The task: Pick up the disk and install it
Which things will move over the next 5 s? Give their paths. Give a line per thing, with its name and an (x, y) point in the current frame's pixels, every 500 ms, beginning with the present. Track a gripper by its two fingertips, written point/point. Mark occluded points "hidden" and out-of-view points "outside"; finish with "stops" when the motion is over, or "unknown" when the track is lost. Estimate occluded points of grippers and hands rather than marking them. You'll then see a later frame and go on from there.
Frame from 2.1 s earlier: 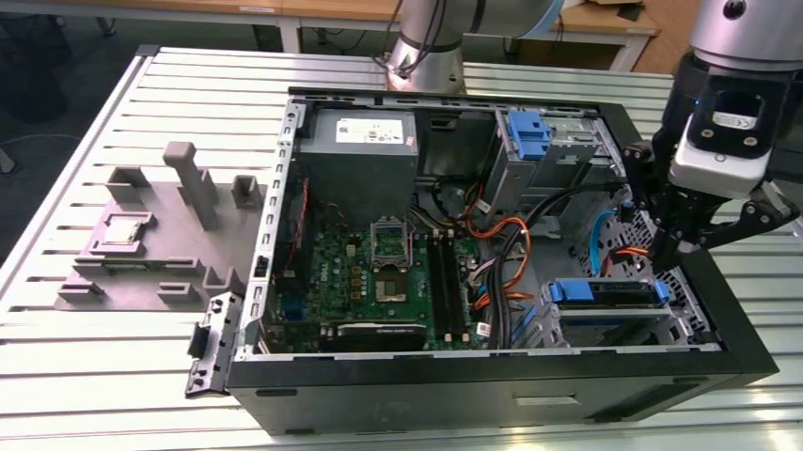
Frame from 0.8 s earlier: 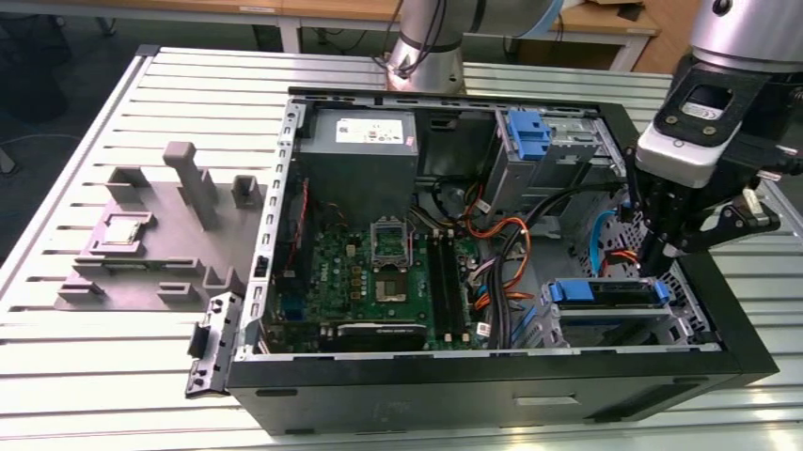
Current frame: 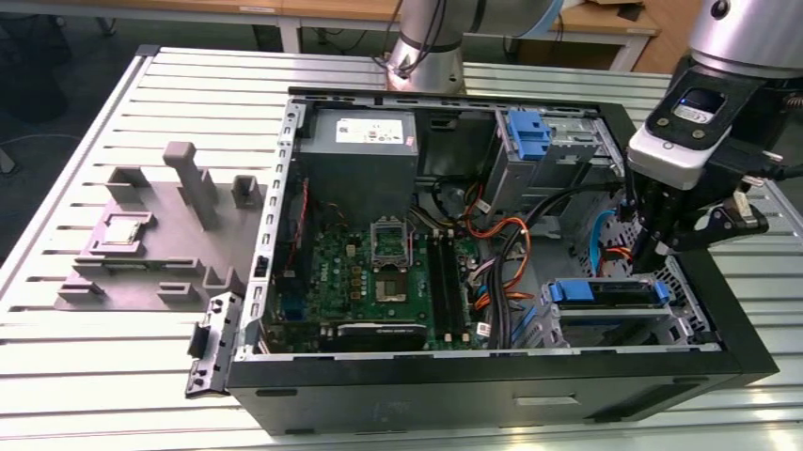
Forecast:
gripper: (648, 266)/(644, 261) (648, 269)/(644, 264) (648, 273)/(643, 268) (646, 277)/(642, 272) (642, 275)/(638, 269) (640, 275)/(636, 270) (640, 275)/(636, 269) (639, 273)/(635, 268) (638, 275)/(635, 269) stops

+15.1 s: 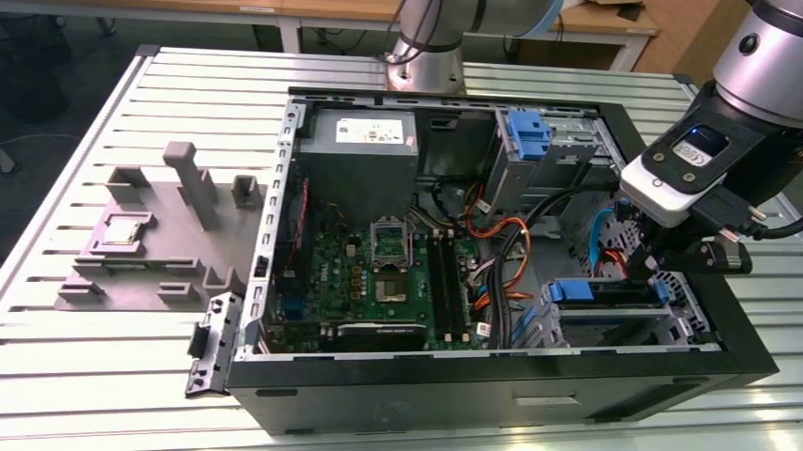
gripper: (637, 274)/(637, 274) (632, 274)/(632, 274) (629, 274)/(629, 274) (631, 271)/(631, 271) (637, 265)/(637, 265) (639, 263)/(639, 263) (642, 259)/(642, 258) (643, 253)/(643, 253) (645, 248)/(645, 248) (644, 244)/(643, 244) (643, 238)/(643, 238)

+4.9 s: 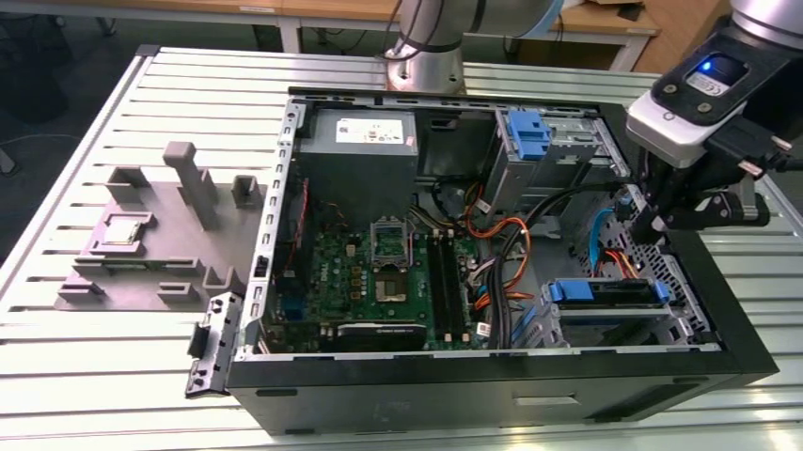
gripper: (643, 239)/(643, 239) (642, 233)/(642, 233) (639, 229)/(639, 229) (636, 221)/(636, 221) (631, 213)/(631, 213) (627, 205)/(627, 205) (626, 202)/(626, 202) (628, 207)/(628, 207) (628, 209)/(628, 209) (632, 208)/(629, 202) (632, 206)/(629, 200)

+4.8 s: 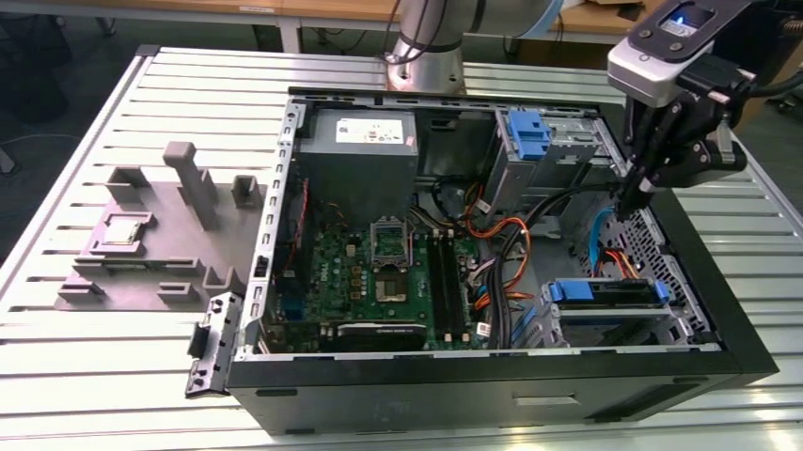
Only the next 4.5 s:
gripper: (633, 206)/(629, 201) (632, 208)/(627, 199) (632, 214)/(622, 199) (627, 219)/(618, 204) (625, 222)/(617, 208) (622, 220)/(618, 213) (623, 223)/(618, 215) (624, 229)/(616, 217) stops

